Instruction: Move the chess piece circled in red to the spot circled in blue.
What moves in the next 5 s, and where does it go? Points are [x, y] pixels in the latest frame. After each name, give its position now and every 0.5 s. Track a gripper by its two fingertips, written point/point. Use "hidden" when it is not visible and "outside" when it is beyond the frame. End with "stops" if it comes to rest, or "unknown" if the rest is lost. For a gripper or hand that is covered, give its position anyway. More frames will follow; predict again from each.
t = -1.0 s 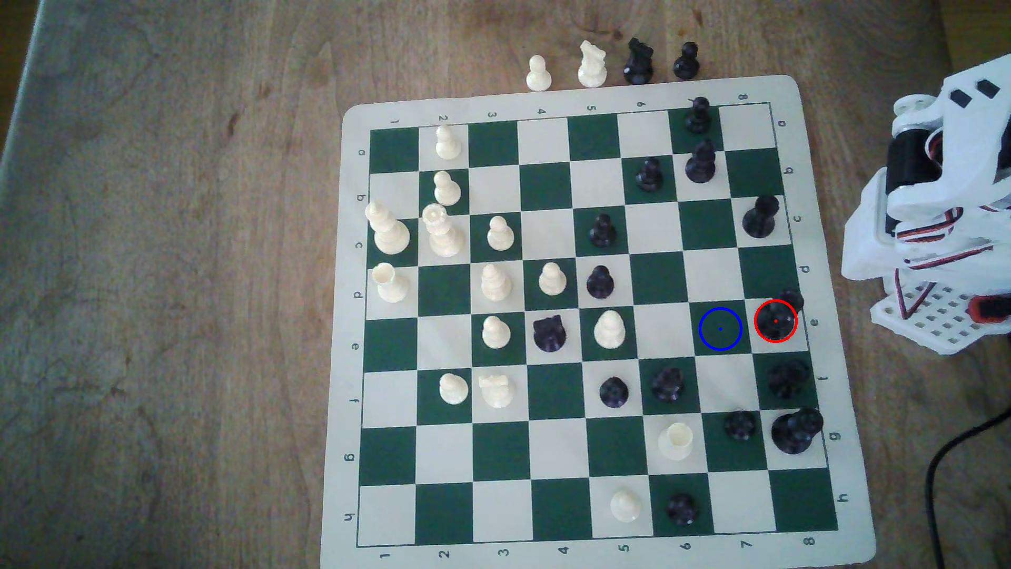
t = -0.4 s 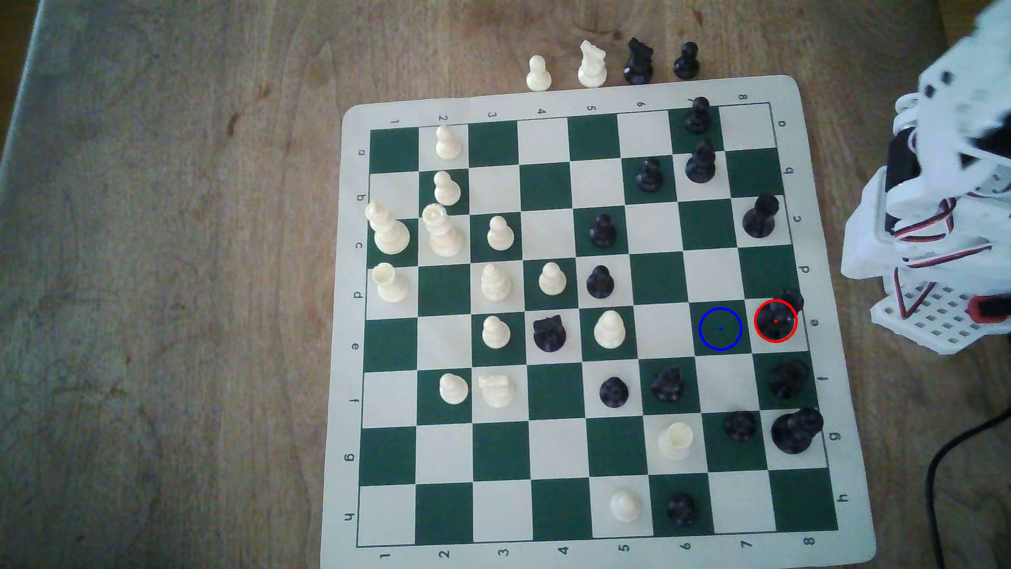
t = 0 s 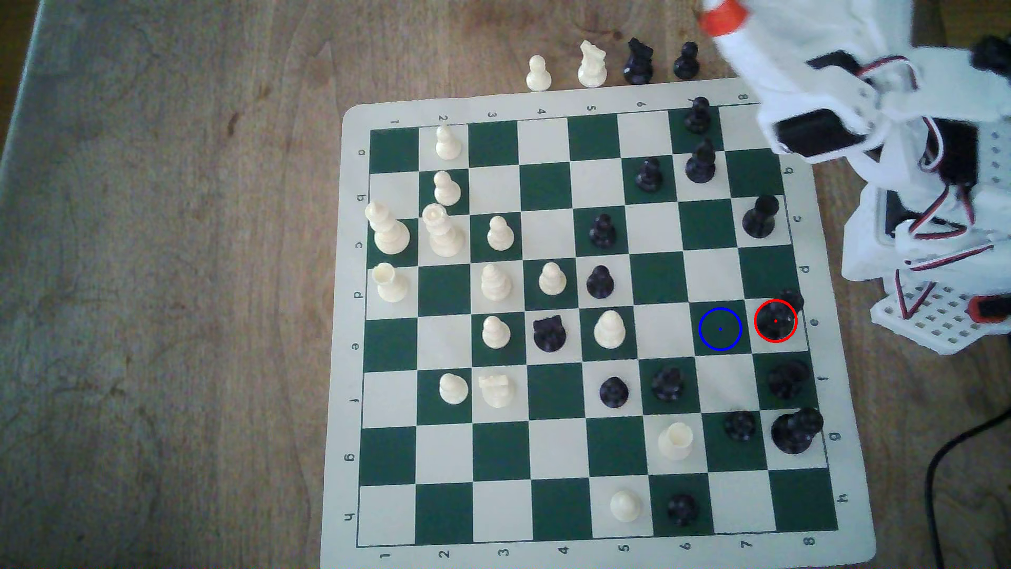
black chess queen: [779, 315] [779, 315] [779, 315] [779, 315] [779, 315] [780, 315] [788, 315] [761, 320] [723, 319] stops
gripper: [696, 19]/[697, 17] [667, 174]/[667, 172] [749, 251]/[741, 225] [806, 296]/[789, 261] [799, 306]/[783, 276] [796, 311]/[783, 288] [797, 318]/[789, 304] [772, 322]/[764, 308] [722, 316]/[716, 302] [717, 323]/[711, 309] [723, 324]/[716, 310]

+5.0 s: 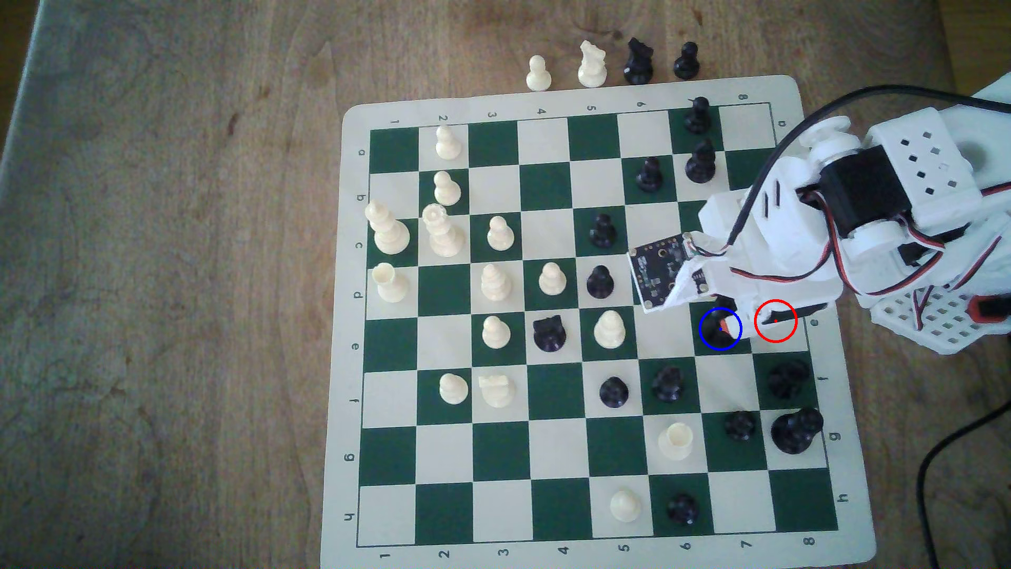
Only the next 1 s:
gripper: [723, 324]/[716, 310] [724, 320]/[710, 290] [748, 318]/[727, 275]

